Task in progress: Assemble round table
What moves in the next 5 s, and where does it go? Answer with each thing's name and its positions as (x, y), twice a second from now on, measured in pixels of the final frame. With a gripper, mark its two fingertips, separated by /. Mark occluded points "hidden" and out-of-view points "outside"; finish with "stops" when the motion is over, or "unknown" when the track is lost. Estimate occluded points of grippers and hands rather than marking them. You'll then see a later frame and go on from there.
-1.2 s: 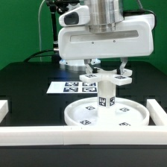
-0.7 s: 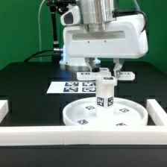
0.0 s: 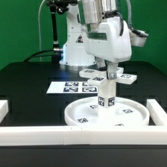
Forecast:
gripper: (104, 75)/(111, 78) (110, 75)/(105, 78) (116, 75)/(105, 78) (118, 68)/(105, 72) (118, 62)/(112, 65) (109, 64)/(125, 64) (107, 64)/(129, 62) (103, 64)/(132, 61) (101, 65)/(128, 61) (103, 69)/(120, 64) (102, 72)/(118, 68)

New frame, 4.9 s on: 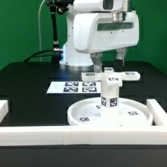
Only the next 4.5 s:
gripper: (102, 72)/(118, 67) (102, 76)/(119, 72) (101, 77)/(118, 73) (104, 76)/(115, 73) (102, 76)/(116, 73) (98, 74)/(117, 74) (99, 74)/(118, 74) (103, 74)/(116, 75) (105, 74)/(113, 74) (104, 74)/(110, 75)

